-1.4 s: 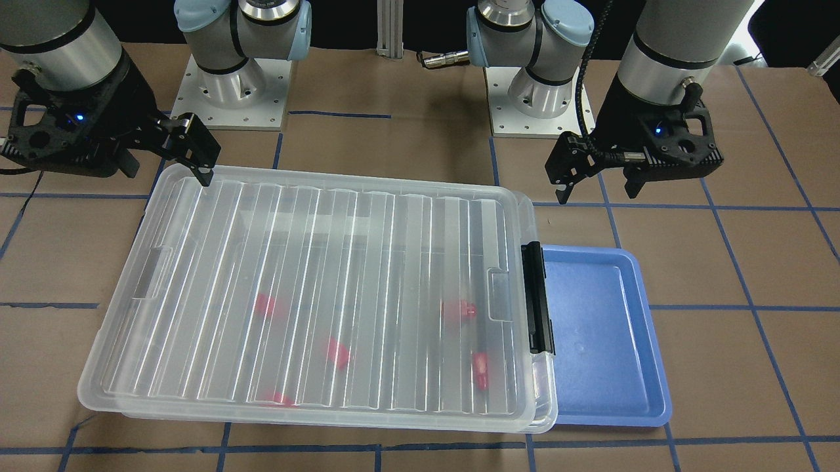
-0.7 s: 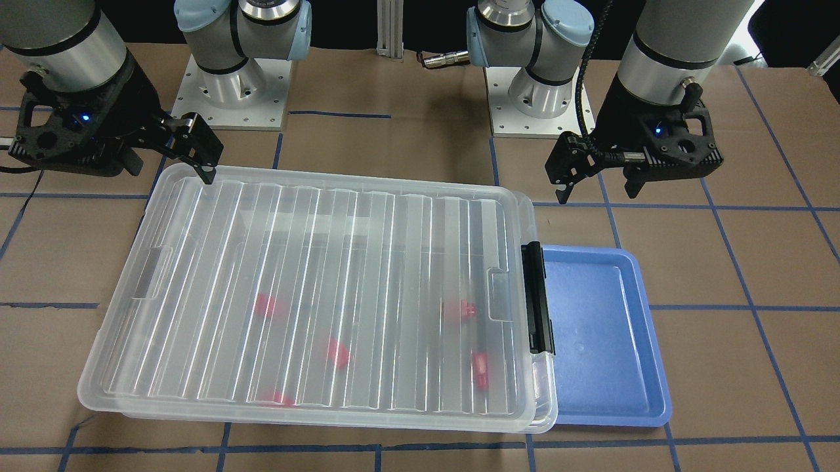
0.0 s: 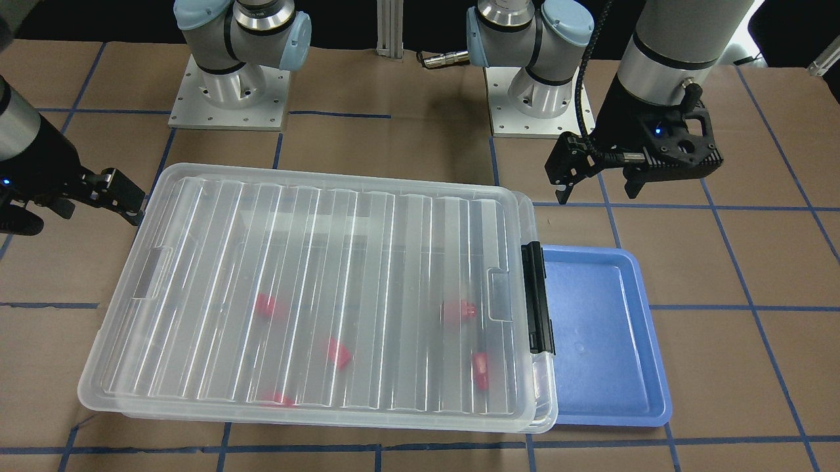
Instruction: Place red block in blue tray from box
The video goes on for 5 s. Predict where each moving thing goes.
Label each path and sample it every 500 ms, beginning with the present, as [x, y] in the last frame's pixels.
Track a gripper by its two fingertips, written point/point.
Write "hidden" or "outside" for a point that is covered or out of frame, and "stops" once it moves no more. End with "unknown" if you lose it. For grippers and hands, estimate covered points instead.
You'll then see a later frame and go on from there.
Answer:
clear ribbed plastic lid: [319, 295] [313, 295] [307, 295] [292, 294] [253, 291] [214, 288] [198, 287] stops
robot's left gripper: [626, 194]/[562, 200] [625, 195]/[562, 200] [624, 196]/[561, 202] [623, 199]/[559, 201] [620, 208]/[555, 195] [579, 223]/[536, 182] [535, 245]/[524, 195] [496, 275]/[495, 226] [468, 316]/[470, 270] [461, 331]/[464, 287] [458, 333]/[461, 302]
robot's right gripper: [139, 217]/[76, 210] [148, 238]/[90, 234] [157, 239]/[100, 239] [127, 242]/[70, 245] [86, 239]/[25, 242] [45, 229]/outside [25, 218]/outside [79, 195]/[8, 187] [195, 182]/[127, 172] [217, 180]/[151, 171] [219, 181]/[153, 172]

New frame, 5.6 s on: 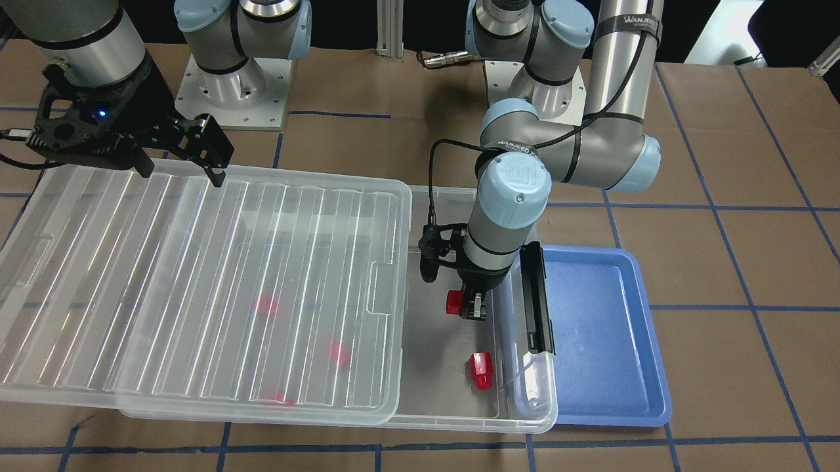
clear ribbed plastic lid: [198, 287] [198, 287] [198, 287] [198, 287] [198, 287] [208, 288] [243, 290] [273, 292] [299, 294] [320, 295] [320, 295]
red block: [462, 303] [513, 266] [557, 263] [597, 279] [589, 298] [581, 312] stops
robot's left gripper: [466, 312]/[466, 294] [504, 270]/[502, 252] [587, 269]/[584, 250] [602, 290]/[599, 273] [588, 318]/[586, 302] [588, 329]/[584, 297] [605, 306]/[598, 257] [595, 249]/[579, 197] [591, 214]/[552, 168] [604, 202]/[543, 180] [595, 185]/[532, 183]
robot's right gripper: [219, 181]/[154, 173] [212, 184]/[147, 176] [123, 193]/[55, 189] [2, 206]/outside outside [9, 232]/outside [64, 237]/[12, 232] [107, 236]/[58, 236] [137, 238]/[87, 239] [129, 233]/[74, 235] [116, 202]/[49, 200]

